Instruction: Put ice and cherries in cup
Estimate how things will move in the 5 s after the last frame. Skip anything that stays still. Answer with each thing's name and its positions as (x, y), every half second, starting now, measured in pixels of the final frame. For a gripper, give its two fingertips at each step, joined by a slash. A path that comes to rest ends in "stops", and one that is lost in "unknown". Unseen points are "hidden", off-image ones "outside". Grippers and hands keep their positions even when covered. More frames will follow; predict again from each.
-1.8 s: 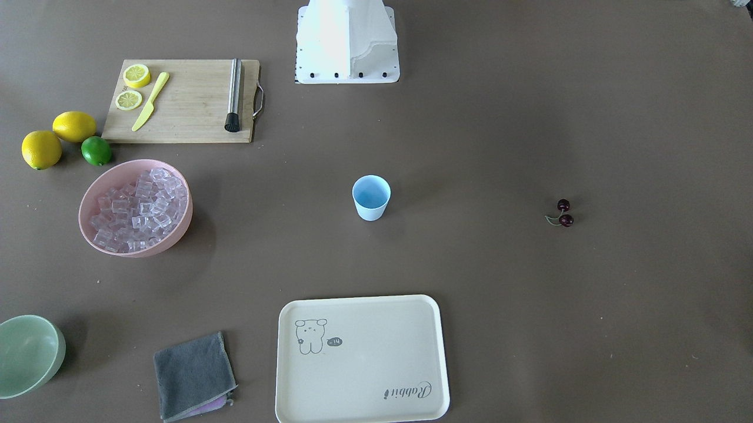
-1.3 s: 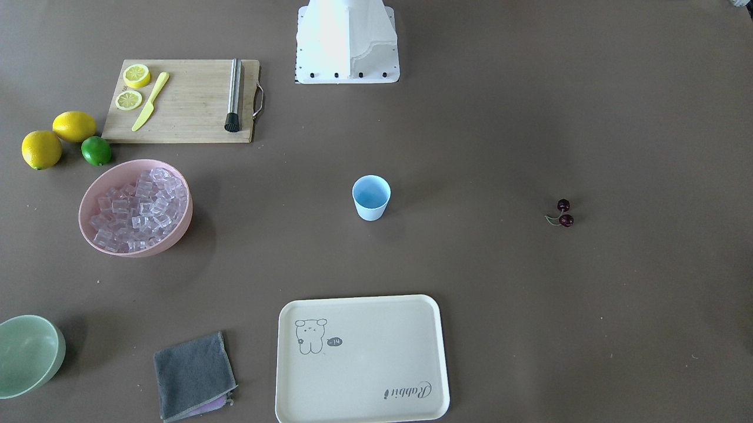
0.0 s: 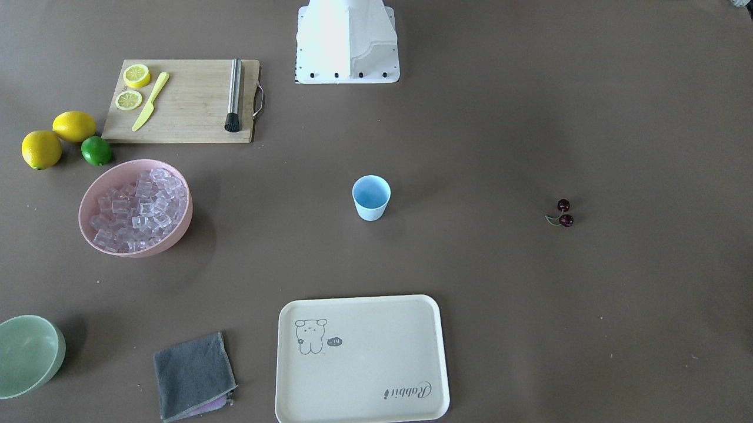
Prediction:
clear ice cube: (155, 214) (155, 214) (155, 214) (155, 214) (155, 214) (155, 214) (155, 214) (155, 214) (154, 213) (157, 210) (170, 204)
robot's right gripper: outside (46, 190)/outside (140, 196)/(91, 200) (170, 202)/(123, 202) (165, 209)/(119, 204) (173, 207)/(128, 202) (173, 210)/(128, 205) (173, 215)/(132, 209) (171, 215)/(151, 212) (162, 215)/(142, 212) (145, 212)/(125, 209)

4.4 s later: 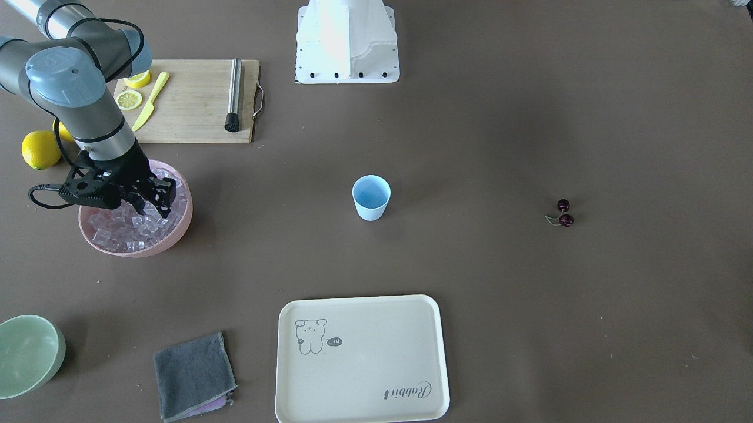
clear ice cube: (153, 211) (166, 206) (180, 200) (215, 193) (275, 183) (335, 173) (361, 175) (367, 184) (370, 195) (373, 203) (373, 203)
robot's right gripper: (166, 215)/(146, 212) (149, 212)/(128, 209) (166, 209)/(145, 208) (240, 197)/(217, 199) (310, 176)/(288, 182) (361, 171)/(340, 178) (380, 183)/(359, 190) (383, 189)/(363, 195) (391, 180)/(358, 192) (371, 175)/(327, 192) (266, 180)/(219, 196)

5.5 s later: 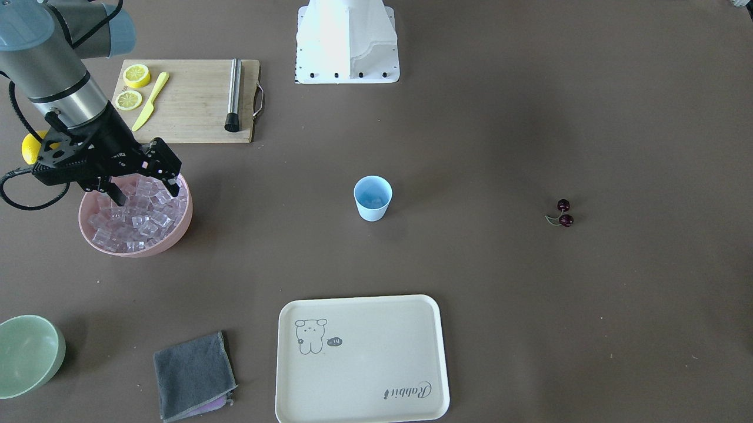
clear ice cube: (144, 222) (144, 222) (144, 222) (144, 222) (144, 222) (144, 222) (140, 218) (136, 213) (166, 206) (244, 196) (318, 187)
robot's right gripper: (178, 194)/(129, 203) (138, 206)/(87, 209) (153, 209)/(104, 211) (169, 214)/(121, 217) (168, 219)/(124, 221) (161, 225)/(134, 226) (154, 225)/(138, 225) (146, 223)/(130, 223) (165, 210)/(149, 212) (257, 201)/(242, 205) (331, 192)/(316, 196)

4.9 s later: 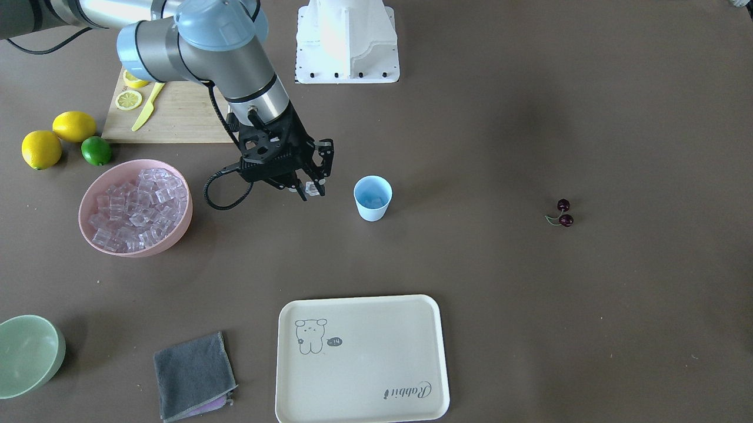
clear ice cube: (312, 188) (353, 181) (364, 187) (372, 195) (376, 200) stops
robot's left gripper: outside outside outside outside outside (744, 204)/(696, 198) (644, 220)/(599, 209) (595, 229)/(554, 220) (597, 234)/(558, 224) (589, 233)/(554, 223) (584, 227)/(553, 218)
robot's right gripper: (322, 195)/(308, 199) (363, 185)/(349, 189) (381, 193)/(368, 197) (387, 191)/(362, 198) (338, 194)/(293, 208) (195, 219)/(145, 235) (91, 214)/(40, 232) (70, 216)/(17, 234) (53, 215)/outside (41, 214)/outside (27, 215)/outside

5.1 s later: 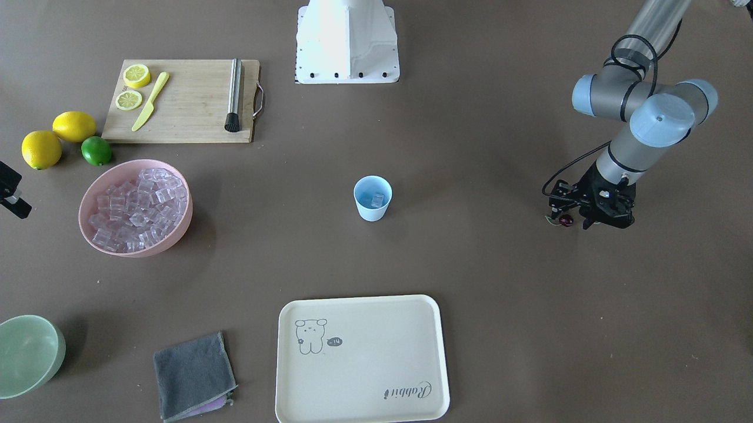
pair of dark red cherries: (562, 214) (555, 214) (548, 214) (519, 209) (468, 199) (416, 188) (386, 186) (372, 190) (373, 196) stops
robot's left gripper: (584, 227)/(554, 217) (574, 225)/(556, 219) (565, 221)/(554, 217) (544, 210)/(531, 205) (486, 193)/(474, 186) (427, 186)/(414, 179) (389, 188)/(377, 182) (383, 190)/(369, 184) (407, 196)/(365, 177) (488, 213)/(444, 196) (602, 221)/(555, 208)
robot's right gripper: (26, 215)/outside (20, 213)/outside (19, 213)/outside (27, 212)/outside (36, 212)/outside (38, 215)/outside (40, 214)/outside (39, 213)/outside (39, 212)/outside (36, 211)/outside outside

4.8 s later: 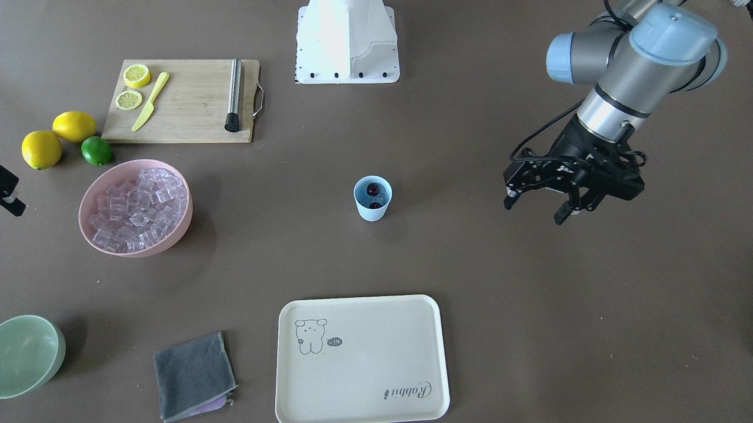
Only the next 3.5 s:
robot's left gripper: (554, 221)/(507, 207) (673, 215)/(624, 202) outside/(719, 195) outside outside outside outside outside
robot's right gripper: (19, 213)/outside outside outside outside outside outside stops

